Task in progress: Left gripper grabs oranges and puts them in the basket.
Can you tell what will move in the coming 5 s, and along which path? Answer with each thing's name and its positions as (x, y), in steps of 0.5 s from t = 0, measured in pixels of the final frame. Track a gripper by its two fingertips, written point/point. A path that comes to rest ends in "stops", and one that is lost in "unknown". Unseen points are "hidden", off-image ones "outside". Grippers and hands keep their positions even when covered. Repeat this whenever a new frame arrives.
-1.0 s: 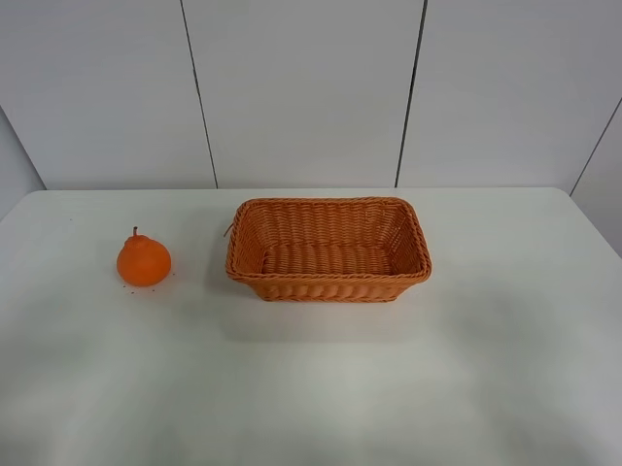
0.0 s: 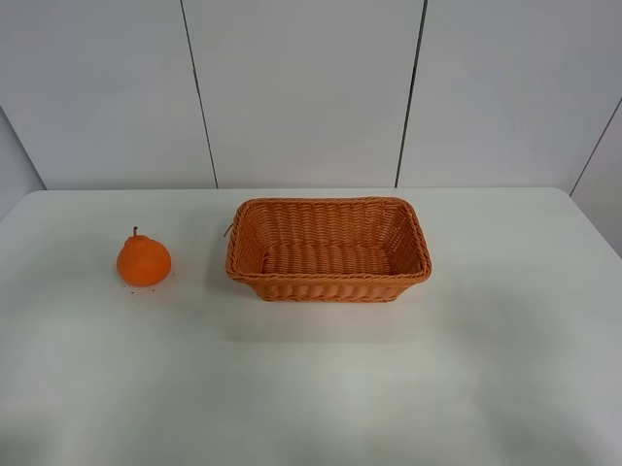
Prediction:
orange fruit: (144, 261) (144, 261) (144, 261) (144, 262) (149, 258) (175, 217) (201, 176) (262, 187) (301, 229) (307, 254) (304, 248)
black left gripper: outside outside (103, 219)/(154, 214) (116, 249)/(163, 247) (127, 251)/(162, 252) (155, 206)/(184, 210) (183, 161)/(206, 168) (249, 171)/(267, 179) (290, 216)/(314, 225) (280, 222)/(325, 234) (267, 149)/(320, 161)

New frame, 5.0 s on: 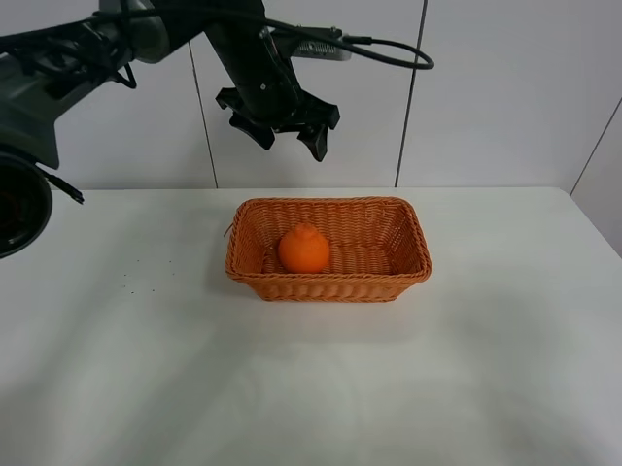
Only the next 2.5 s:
black left gripper: (267, 149)/(320, 161) (181, 157)/(229, 164) (96, 165)/(147, 165) (44, 168)/(105, 167) (0, 257)/(9, 256) outside

